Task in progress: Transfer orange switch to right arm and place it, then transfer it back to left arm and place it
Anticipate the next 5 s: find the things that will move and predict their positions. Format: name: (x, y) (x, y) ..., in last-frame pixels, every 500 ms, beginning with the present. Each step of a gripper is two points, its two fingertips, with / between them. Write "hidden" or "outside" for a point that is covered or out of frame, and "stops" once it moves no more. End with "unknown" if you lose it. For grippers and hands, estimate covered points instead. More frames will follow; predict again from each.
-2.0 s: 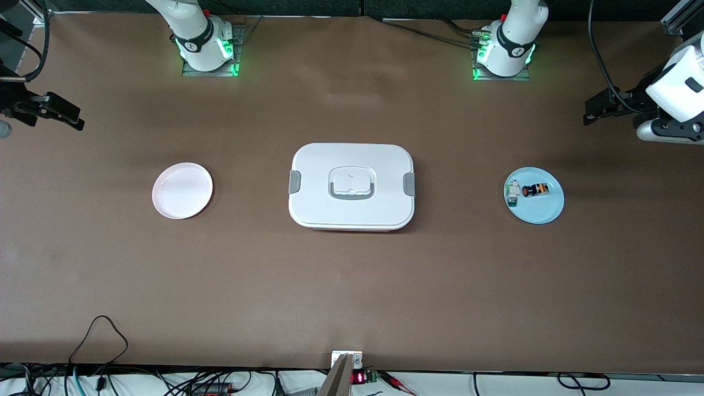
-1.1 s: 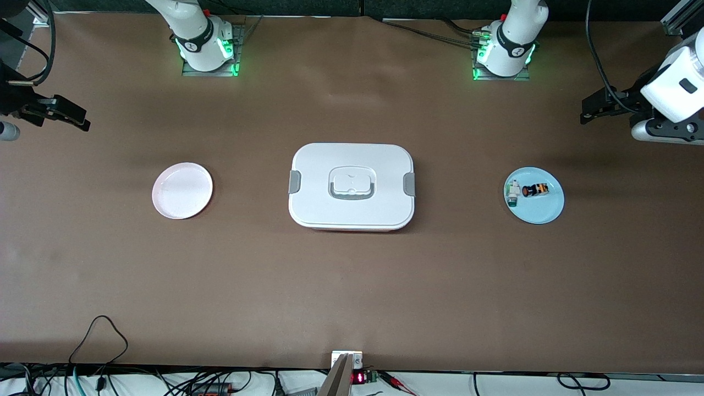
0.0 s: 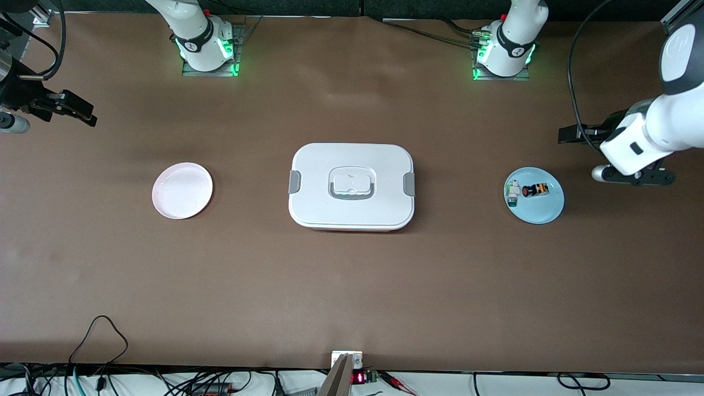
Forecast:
orange and black switch: (535, 189) (535, 189) (535, 189) (535, 189) (535, 189) (535, 189) (535, 189) (535, 189) (535, 189) (535, 189) (526, 174)
robot's left gripper: (560, 139)/(600, 141) (551, 153)/(589, 153) (540, 176)/(574, 175) (545, 186)/(577, 183) (539, 191)/(569, 189) (532, 191)/(560, 189) (530, 190)/(558, 188) (526, 191)/(553, 190) (525, 191)/(552, 189) (527, 191)/(547, 190) (525, 191)/(546, 190)
robot's right gripper: (51, 118)/(92, 122) (50, 110)/(92, 115) (51, 108)/(93, 112) (51, 108)/(93, 112) (51, 108)/(93, 113) (55, 114)/(96, 119) (53, 113)/(95, 117) (98, 115)/(132, 112) (147, 121)/(174, 113) (189, 134)/(211, 124) (212, 129)/(226, 116)

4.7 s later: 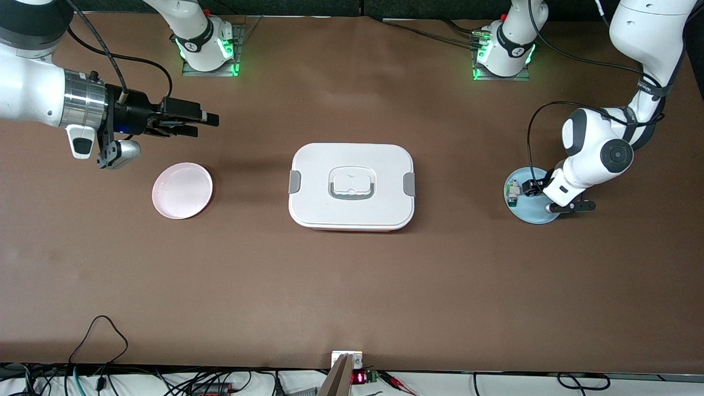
orange and black switch: (535, 189) (523, 167) (510, 144) (488, 104) (429, 54) (355, 48) (331, 69) (316, 77) (300, 85) (294, 88) (294, 88)
robot's left gripper: (526, 191)/(547, 190) (524, 186)/(546, 186) (509, 159)/(531, 159) (488, 105)/(512, 103) (415, 43)/(441, 39) (344, 53)/(365, 35) (306, 93)/(319, 64) (284, 101)/(293, 69) stops
robot's right gripper: (198, 132)/(218, 122) (215, 129)/(228, 116) (230, 135)/(236, 119) (241, 146)/(243, 128) (250, 146)/(251, 128) (256, 145)/(254, 128) (261, 144)/(258, 128) (269, 136)/(264, 118) (279, 112)/(269, 87) (287, 107)/(274, 80) (296, 102)/(283, 76)

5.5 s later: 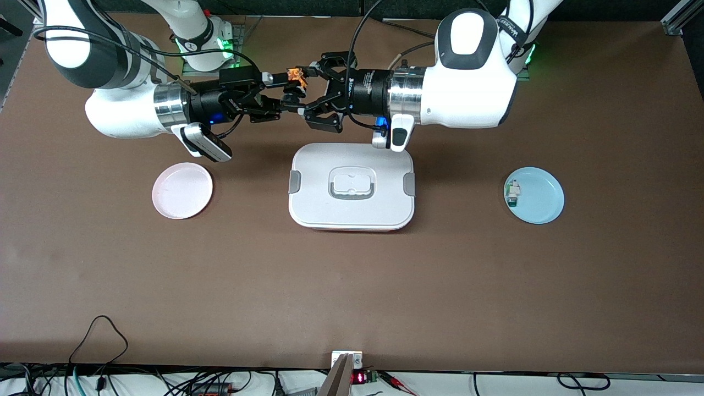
orange and black switch: (294, 88) (294, 88) (294, 88) (295, 91) (290, 95) (266, 103) (231, 122) (192, 145) (166, 169) (169, 182) (176, 186)
robot's left gripper: (286, 105)/(295, 73) (286, 105)/(295, 73) (286, 105)/(295, 72) (288, 111)/(300, 67) (288, 111)/(300, 67) (293, 109)/(307, 68) (305, 79)/(336, 67) (343, 70)/(380, 79) (385, 73)/(425, 85) (433, 100)/(472, 115) (448, 93)/(490, 106)
robot's right gripper: (301, 101)/(291, 79) (303, 96)/(299, 84) (304, 96)/(299, 84) (304, 96)/(300, 85) (300, 103)/(296, 92) (271, 112)/(269, 100) (238, 127)/(242, 116) (190, 152)/(196, 141) (156, 177)/(161, 165) (161, 191)/(163, 180) (177, 190)/(180, 180)

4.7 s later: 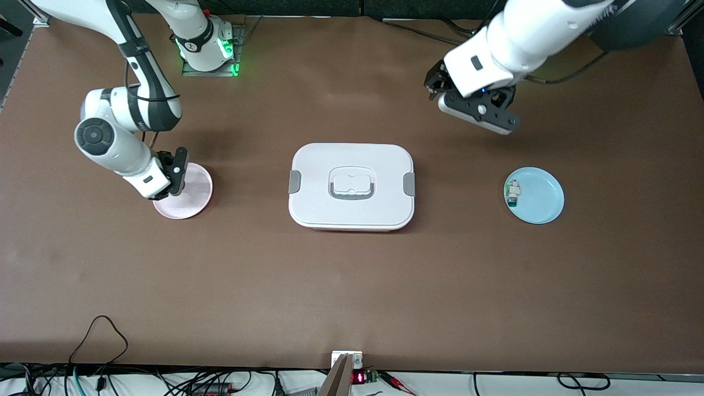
robot's left gripper: (432, 96)/(472, 111) (491, 105)/(533, 117) (565, 120)/(611, 126) (595, 128)/(644, 133) (599, 145)/(644, 149) (601, 138)/(646, 143) (600, 139)/(646, 145) (590, 135)/(636, 140) (591, 136)/(636, 140) (595, 137)/(640, 141) (598, 137)/(643, 140)
robot's right gripper: (171, 190)/(173, 180) (180, 192)/(182, 182) (177, 198)/(180, 185) (151, 210)/(163, 181) (129, 219)/(156, 192) (108, 185)/(146, 175) (72, 145)/(116, 141) (27, 146)/(73, 152) (17, 147)/(60, 155) (30, 140)/(73, 145) (24, 135)/(68, 140)

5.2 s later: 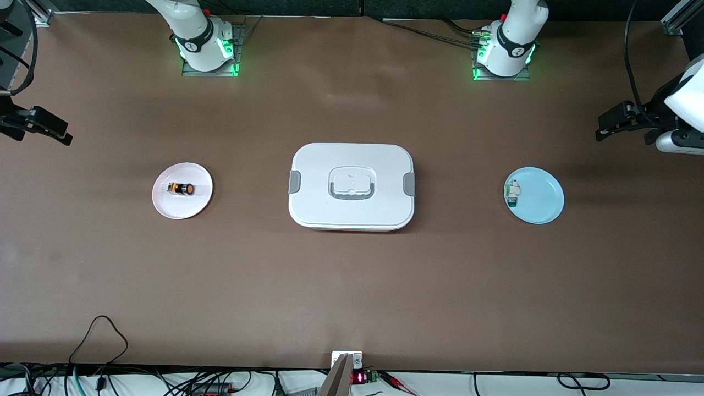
robot's right gripper: (23, 136)/(67, 141) (27, 134)/(70, 139) (26, 134)/(70, 139) (30, 132)/(73, 137) (40, 138)/(83, 142) (69, 155)/(109, 157) (86, 166)/(123, 168) (119, 186)/(153, 189) (132, 192)/(165, 194) (147, 195)/(177, 197) (161, 196)/(190, 197)

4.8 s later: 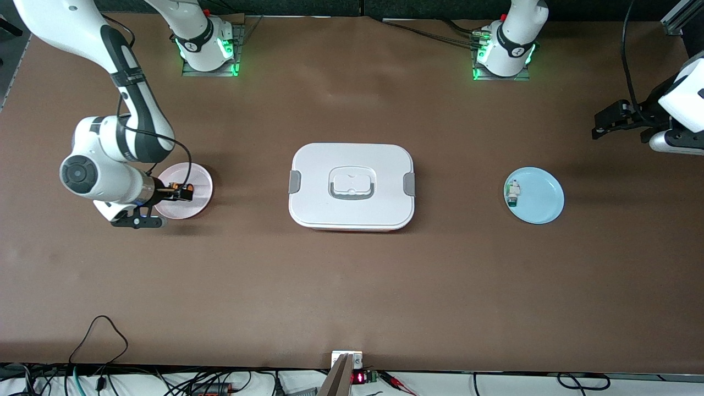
robot's right gripper: (156, 197)/(186, 198) (159, 192)/(189, 192) (157, 192)/(185, 192) (161, 189)/(189, 188) (162, 188)/(190, 187) (167, 188)/(194, 187) (168, 189)/(194, 188) (168, 189)/(194, 189) (172, 191)/(191, 189) (171, 196)/(191, 191) (157, 205)/(180, 196)

